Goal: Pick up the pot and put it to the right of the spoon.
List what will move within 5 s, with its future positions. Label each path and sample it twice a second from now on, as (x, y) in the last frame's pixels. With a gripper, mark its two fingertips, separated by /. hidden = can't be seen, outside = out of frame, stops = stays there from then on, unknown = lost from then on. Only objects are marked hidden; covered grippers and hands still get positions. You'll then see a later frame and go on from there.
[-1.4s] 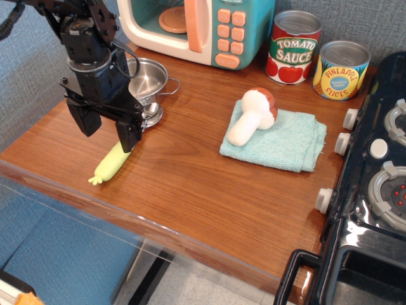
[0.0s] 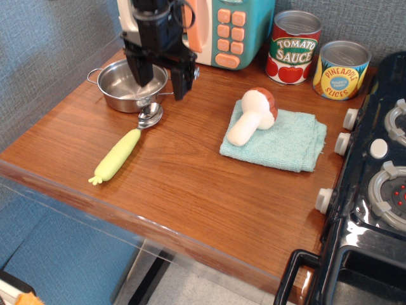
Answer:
small silver pot: (133, 85) (133, 85) (133, 85) (131, 80) (128, 72) (148, 88) (182, 133) (185, 151) (167, 177) (172, 179) (174, 180)
black robot gripper: (144, 86)/(180, 99) (148, 91)/(183, 106) (152, 94)/(183, 110) (151, 82)/(176, 98) (148, 63)/(169, 77) (164, 75)/(182, 86) (183, 112)/(197, 121) (194, 134)/(207, 145) (192, 187)/(209, 212) (188, 189)/(220, 221) (179, 180)/(222, 213)

